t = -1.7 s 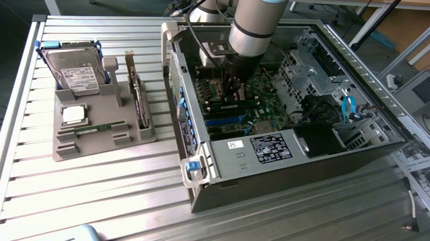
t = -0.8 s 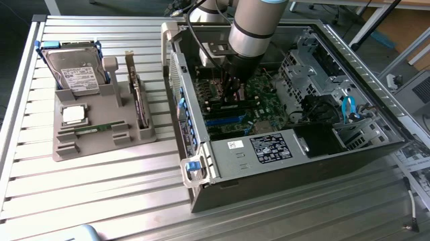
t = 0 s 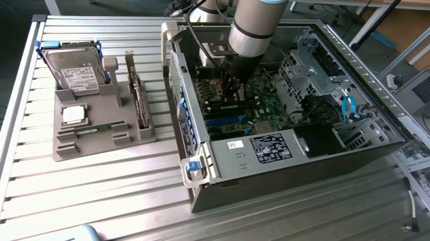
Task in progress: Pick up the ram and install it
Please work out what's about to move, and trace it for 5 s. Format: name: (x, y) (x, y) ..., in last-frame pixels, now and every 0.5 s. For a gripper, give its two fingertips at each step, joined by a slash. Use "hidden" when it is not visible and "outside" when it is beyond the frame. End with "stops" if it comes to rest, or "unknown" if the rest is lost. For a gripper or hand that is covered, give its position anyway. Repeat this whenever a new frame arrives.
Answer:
black robot gripper: (224, 102)/(228, 102) (224, 102)/(228, 102) (224, 102)/(228, 102) (224, 102)/(228, 102) (224, 102)/(228, 102) (224, 101)/(228, 101) (225, 100)/(228, 100) (225, 98)/(228, 98) (225, 95)/(229, 95) (226, 92)/(229, 92) (227, 89)/(230, 89)

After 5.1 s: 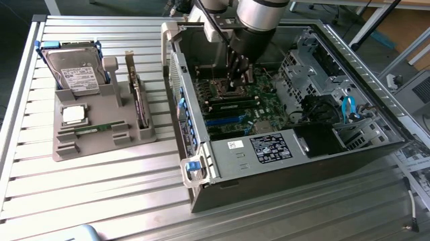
black robot gripper: (227, 88)/(230, 88) (228, 86)/(232, 86) (229, 83)/(232, 83) (230, 80)/(233, 80) (231, 78)/(234, 78) (232, 75)/(236, 75) (233, 75)/(236, 75) (235, 74)/(239, 74) (241, 74)/(244, 74) (246, 74)/(249, 74) (250, 74)/(254, 74)

